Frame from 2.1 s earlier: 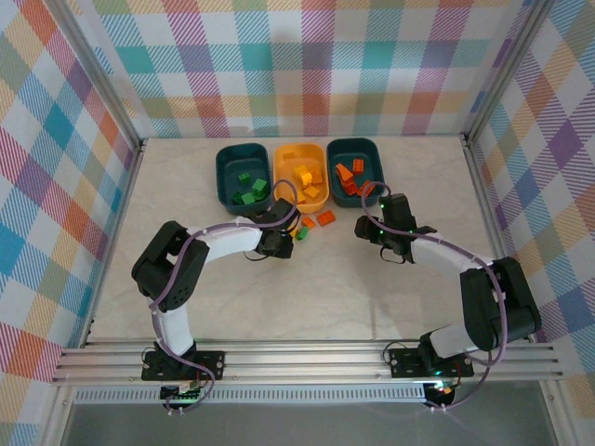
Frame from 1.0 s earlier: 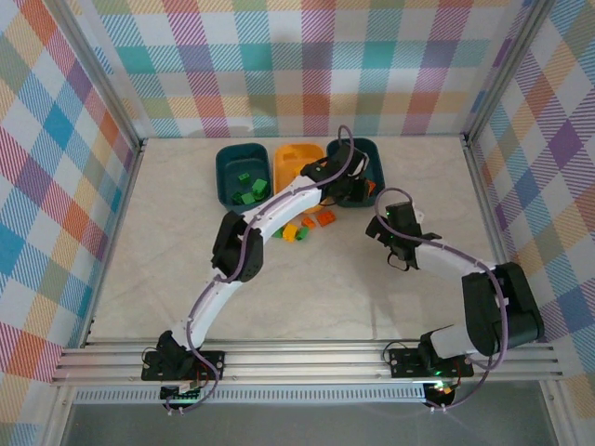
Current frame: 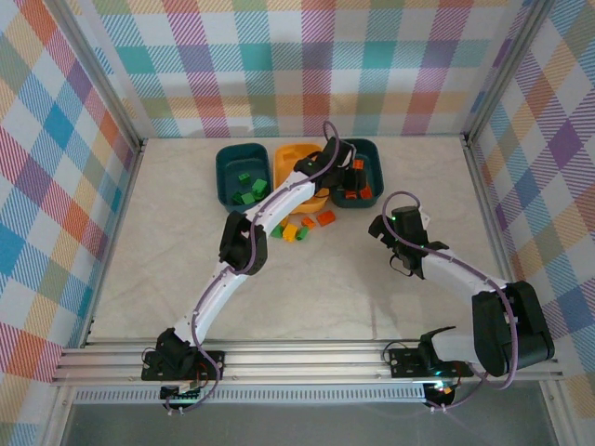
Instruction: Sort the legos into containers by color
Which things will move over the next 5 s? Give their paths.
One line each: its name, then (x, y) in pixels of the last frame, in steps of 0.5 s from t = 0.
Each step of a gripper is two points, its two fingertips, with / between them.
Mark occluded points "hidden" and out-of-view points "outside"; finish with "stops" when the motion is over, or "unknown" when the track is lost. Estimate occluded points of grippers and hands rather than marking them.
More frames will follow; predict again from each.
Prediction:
green lego brick: (277, 231) hidden hidden hidden hidden hidden hidden (241, 182) (245, 183) stops
robot's left gripper: (348, 182)/(362, 182) (314, 181)/(336, 183) (258, 227)/(274, 225) (262, 230)/(278, 228) (268, 232)/(283, 230) (269, 231)/(279, 231) (260, 206)/(268, 205) (235, 178)/(242, 175) (235, 184)/(253, 175) (207, 232)/(232, 212) (207, 263)/(230, 242)
robot's right gripper: (380, 225)/(406, 242) (373, 224)/(397, 239) (368, 227)/(388, 239) (367, 229)/(388, 241) (367, 230)/(388, 242) (366, 230)/(387, 243) (366, 230)/(387, 243) (365, 230)/(386, 243) (362, 231)/(383, 243) (299, 226)/(321, 224) (290, 234)/(308, 231)

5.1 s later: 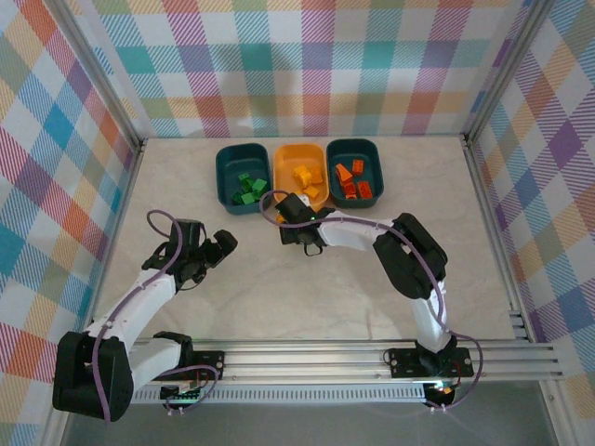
robot's left gripper: (208, 264)/(231, 243) (209, 264)/(232, 243) (217, 264)/(239, 245) (244, 263)/(267, 250) (251, 264)/(276, 252) (261, 237)/(286, 233) (265, 226)/(288, 228) (276, 220)/(287, 221) (277, 216)/(287, 217) (294, 186)/(303, 185) (295, 186)/(305, 185)
robot's right gripper: (288, 233)/(306, 230) (287, 229)/(299, 227) (287, 213)/(296, 211) (314, 175)/(323, 175) (306, 178)/(321, 176) (331, 190)/(349, 189) (351, 227)/(367, 229) (350, 224)/(366, 226) (351, 224)/(366, 226) (367, 220)/(382, 225) (365, 221)/(380, 226)

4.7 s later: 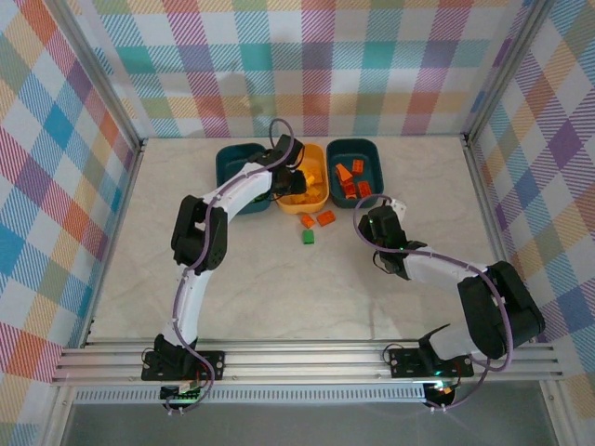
green lego brick: (308, 237) (308, 237) (308, 237) (308, 237) (308, 237) (306, 236) hidden (248, 190) stops
robot's left gripper: (291, 189)/(300, 188) (295, 189)/(305, 188) (289, 191)/(315, 187) (297, 223)/(325, 222) (303, 235)/(318, 235) (302, 236)/(311, 236) (263, 190)/(273, 189) (244, 187)/(252, 184) (236, 187)/(254, 181) (218, 228)/(244, 212) (226, 267)/(250, 250)
robot's right gripper: (367, 220)/(382, 226) (365, 221)/(379, 226) (363, 222)/(379, 228) (361, 223)/(378, 228) (361, 223)/(378, 228) (362, 223)/(378, 228) (362, 223)/(378, 228) (361, 223)/(378, 228) (360, 223)/(376, 229) (316, 219)/(335, 216) (305, 219)/(320, 214)

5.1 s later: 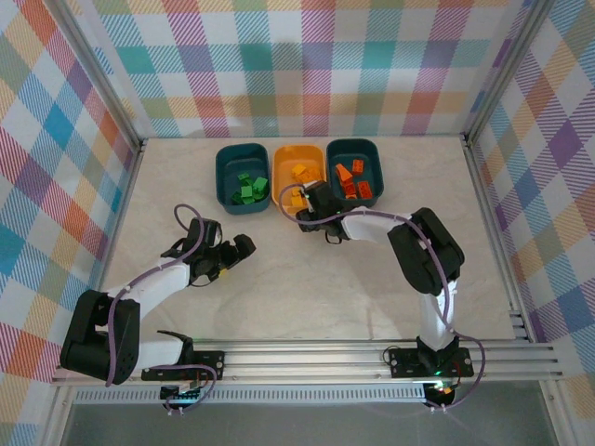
robot's left gripper: (227, 265)/(250, 249) (227, 263)/(251, 247) (227, 263)/(251, 247) (225, 262)/(250, 246) (237, 257)/(263, 245) (256, 259)/(284, 251) (254, 257)/(283, 250) (252, 258)/(282, 251) (250, 262)/(280, 255) (250, 262)/(279, 255) (246, 252)/(276, 244)
robot's right gripper: (303, 218)/(317, 212) (295, 224)/(308, 219) (289, 228)/(304, 221) (292, 228)/(302, 224) (293, 216)/(302, 212) (345, 160)/(355, 160) (347, 167)/(365, 169) (314, 205)/(339, 202) (318, 221)/(340, 214) (317, 222)/(331, 216) (329, 207)/(342, 205)

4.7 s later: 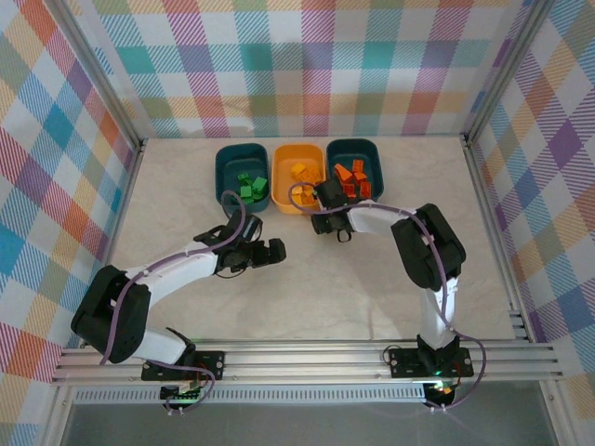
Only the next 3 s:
robot's left gripper: (250, 261)/(280, 254) (235, 238)/(265, 229) (224, 247)/(254, 235) (216, 222)/(247, 211) (214, 212)/(247, 205) (207, 213)/(242, 214) (174, 223)/(207, 216)
robot's right gripper: (320, 222)/(332, 218) (348, 177)/(361, 177) (351, 171)/(370, 173) (341, 171)/(374, 168) (356, 191)/(391, 187) (368, 203)/(402, 194) (378, 221)/(409, 212)

